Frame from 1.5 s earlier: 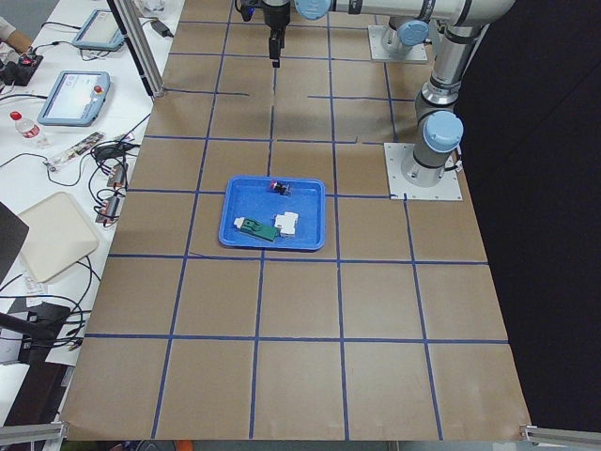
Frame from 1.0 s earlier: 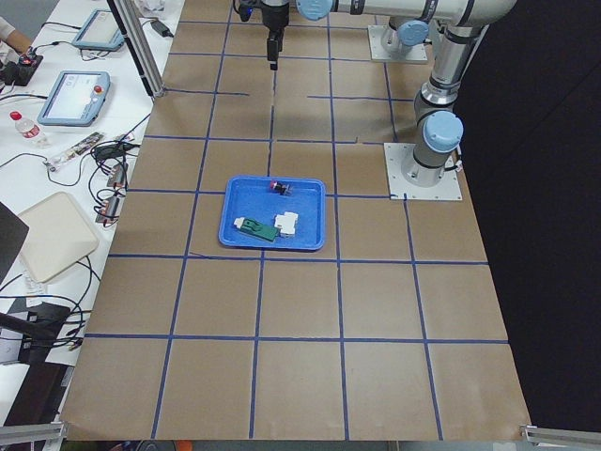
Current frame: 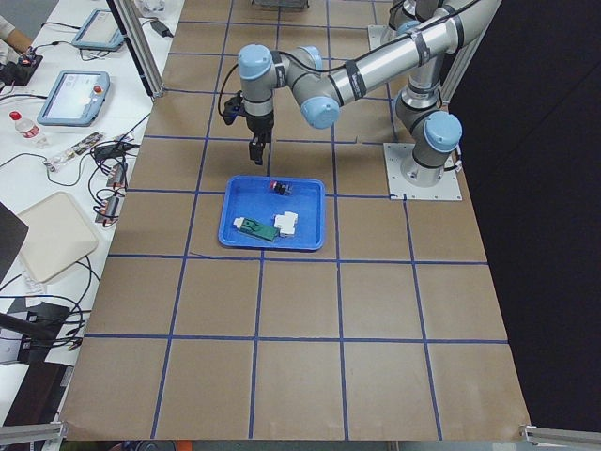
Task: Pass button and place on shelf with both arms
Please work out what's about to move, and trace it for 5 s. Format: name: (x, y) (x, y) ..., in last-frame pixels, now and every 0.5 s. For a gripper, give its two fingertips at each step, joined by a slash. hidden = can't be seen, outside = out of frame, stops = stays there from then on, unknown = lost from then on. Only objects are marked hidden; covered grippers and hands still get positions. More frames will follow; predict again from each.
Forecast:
red and black push button: (280, 188) (280, 188) (280, 188) (280, 188) (277, 184) (271, 173) (265, 162) (263, 136) (270, 83) (276, 31) hidden
robot's left gripper: (261, 162)/(268, 142) (277, 196)/(285, 175) (284, 203)/(292, 181) (282, 204)/(289, 185) (284, 204)/(291, 187) (285, 201)/(288, 193) (270, 192)/(275, 186) (255, 134)/(264, 131) (261, 76)/(270, 75) (271, 37)/(280, 37) (277, 21)/(285, 23)
robot's right gripper: outside (302, 1)/outside (302, 2)/outside (302, 1)/outside (302, 1)/outside (303, 1)/outside (303, 1)/outside (299, 1)/outside outside outside outside

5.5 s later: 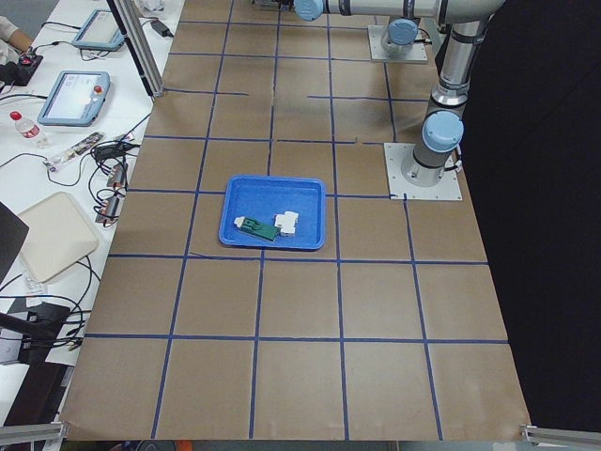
robot's left gripper: (279, 13)/(287, 14) (278, 10)/(286, 11) (276, 8)/(285, 9) (276, 8)/(285, 9) (276, 8)/(285, 9) (276, 9)/(284, 10) (275, 9)/(284, 10) (275, 10)/(284, 11) (275, 10)/(284, 11) (266, 7)/(290, 10) (261, 40)/(285, 38)

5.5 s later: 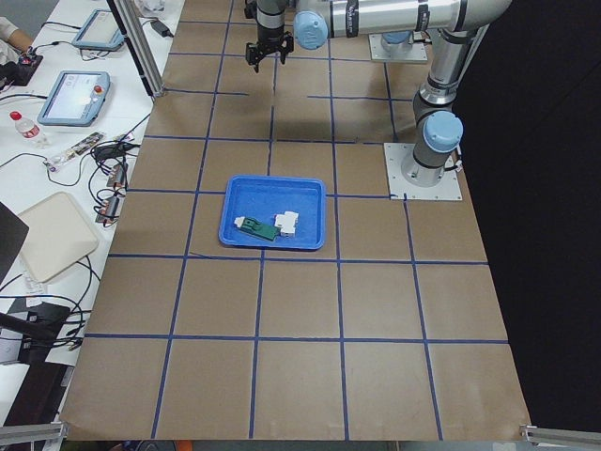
robot's left gripper: (258, 77)/(282, 69) (267, 83)/(284, 69) (272, 81)/(278, 63) (276, 80)/(276, 62) (278, 81)/(277, 62) (282, 83)/(281, 64) (287, 84)/(287, 64) stops
robot's right gripper: outside outside outside outside outside outside outside outside outside (309, 2)/outside outside

